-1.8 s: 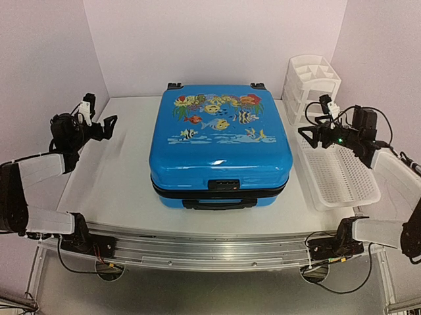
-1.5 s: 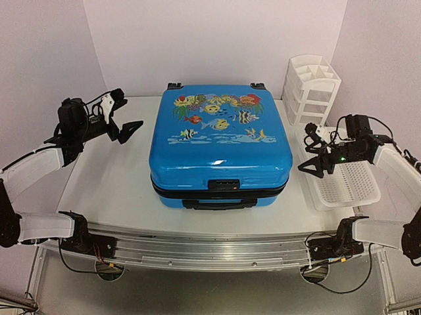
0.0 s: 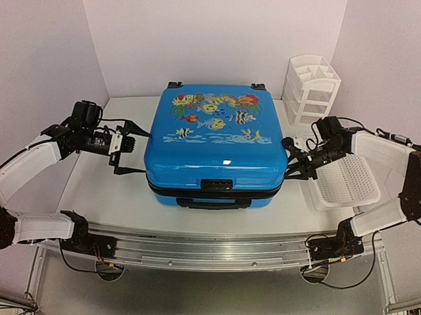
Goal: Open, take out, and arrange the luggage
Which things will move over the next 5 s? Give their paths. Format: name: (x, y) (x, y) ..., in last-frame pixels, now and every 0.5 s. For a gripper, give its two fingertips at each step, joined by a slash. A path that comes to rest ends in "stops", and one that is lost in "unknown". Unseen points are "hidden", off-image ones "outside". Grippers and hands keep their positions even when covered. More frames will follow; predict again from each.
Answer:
blue fish-print suitcase: (216, 146) (210, 141) (207, 139) (207, 139) (207, 139) (207, 139) (206, 139) (206, 139) (207, 137) (208, 131) (208, 127)
left gripper: (146, 171)/(151, 136) (143, 165)/(149, 130) (143, 163)/(149, 128) (144, 163)/(149, 129) (145, 163)/(150, 129) (145, 163)/(150, 129) (146, 162)/(151, 128) (147, 162)/(152, 128) (148, 158)/(153, 125) (147, 146)/(150, 115) (146, 135)/(145, 108)
right gripper: (284, 177)/(285, 170) (274, 172)/(275, 165) (269, 175)/(271, 166) (269, 175)/(271, 168) (269, 176)/(270, 169) (270, 176)/(272, 168) (273, 187)/(274, 180) (273, 189)/(274, 181) (270, 175)/(273, 166) (266, 162)/(270, 153) (254, 172)/(258, 165)

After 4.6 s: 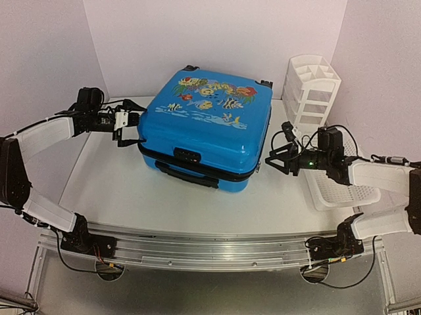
left gripper: (146, 140)/(147, 110) (145, 134)/(144, 107) (145, 133)/(144, 106) (145, 133)/(144, 106) (143, 131)/(142, 105) (138, 129)/(136, 104) (132, 131)/(132, 111) (139, 137)/(141, 116) (140, 141)/(143, 119) (139, 145)/(141, 122) (137, 149)/(140, 125)
right gripper: (265, 161)/(270, 154) (250, 176)/(254, 169) (249, 171)/(252, 165) (248, 172)/(251, 167) (248, 171)/(250, 168) (248, 170)/(249, 168) (245, 174)/(246, 172) (238, 180)/(239, 177) (220, 184)/(222, 181) (208, 186)/(210, 183) (202, 185)/(203, 182)

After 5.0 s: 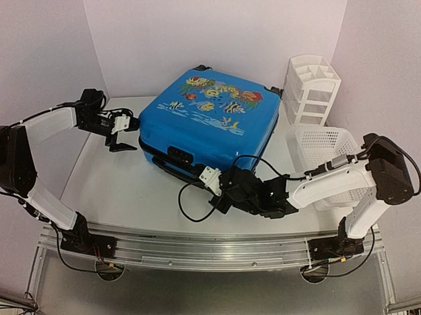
left gripper: (137, 149)/(140, 125) (143, 160)/(148, 134) (143, 161)/(149, 135) (159, 173)/(162, 152) (178, 175)/(178, 164) (185, 175)/(185, 167) (187, 176)/(187, 169) (194, 181)/(193, 171) (194, 175)/(193, 170) (190, 167)/(189, 165) (176, 159)/(175, 157)
right gripper: (202, 185)/(203, 182) (187, 183)/(189, 180) (174, 184)/(176, 180) (188, 164)/(188, 158) (220, 123)/(217, 111) (230, 113)/(226, 101) (231, 124)/(228, 114) (249, 120)/(247, 110) (250, 120)/(248, 110) (247, 121)/(244, 112) (231, 127)/(226, 120)

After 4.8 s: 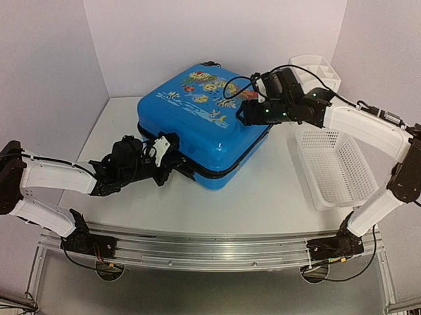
blue fish-print suitcase: (208, 124) (207, 123) (205, 122) (203, 121) (200, 119) stops
left gripper: (184, 161)/(183, 159) (165, 155)/(164, 153) (155, 149)/(154, 147) (147, 140)/(146, 138) (134, 130)/(134, 128) (133, 129)/(132, 127) (135, 128)/(134, 126) (135, 129)/(134, 127) (137, 133)/(135, 127) (140, 135)/(138, 127) (141, 132)/(140, 129)
right gripper: (241, 123)/(236, 115) (215, 133)/(210, 127) (204, 134)/(199, 128) (198, 135)/(193, 129) (185, 142)/(180, 135) (230, 101)/(227, 96) (259, 103)/(252, 92) (266, 111)/(256, 97) stops

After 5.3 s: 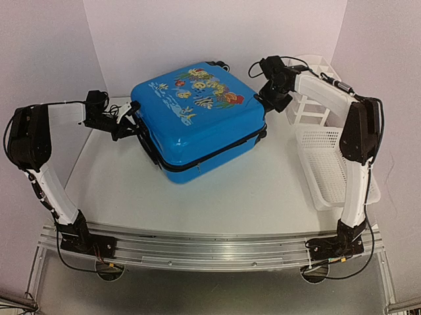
blue fish-print suitcase: (199, 119) (199, 120) (199, 121) (203, 130) (209, 140) (212, 141) (208, 138) (207, 137) stops
left gripper: (141, 131)/(140, 129) (138, 126)/(138, 124) (135, 124)/(134, 122) (137, 141)/(136, 139) (143, 162)/(142, 159) (146, 164)/(146, 162) (138, 151)/(137, 149) (134, 150)/(134, 148) (131, 149)/(130, 147) (129, 146)/(128, 144) (127, 142)/(127, 140)
right gripper: (266, 110)/(258, 98) (268, 111)/(262, 101) (268, 112)/(264, 103) (273, 110)/(268, 103) (264, 102)/(258, 95) (231, 85)/(227, 81) (225, 88)/(221, 84) (199, 113)/(194, 108) (168, 147)/(158, 132) (161, 172)/(142, 134) (160, 177)/(140, 139)

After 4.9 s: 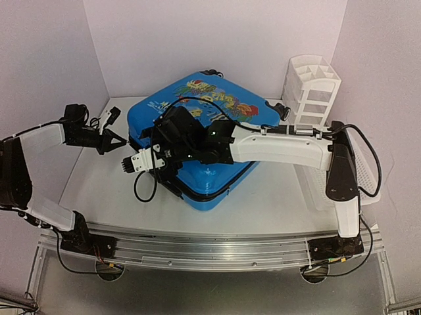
blue fish-print suitcase: (205, 136) (203, 134) (202, 132) (202, 132) (202, 132) (202, 133) (202, 133) (202, 137) (202, 141) (202, 143) (203, 145)
left gripper: (127, 143)/(127, 141) (126, 137)/(126, 136) (125, 132)/(125, 130) (125, 133)/(125, 131) (124, 134)/(124, 132) (124, 136)/(124, 134) (125, 138)/(125, 136) (125, 147)/(125, 145) (126, 155)/(126, 154) (127, 157)/(127, 155) (130, 151)/(130, 149)
right gripper: (162, 177)/(140, 137) (155, 175)/(138, 144) (147, 173)/(137, 152) (146, 179)/(137, 161) (153, 169)/(144, 150) (157, 168)/(146, 149) (157, 166)/(149, 148) (168, 177)/(160, 160) (179, 188)/(171, 172) (186, 195)/(178, 178) (190, 197)/(182, 181)

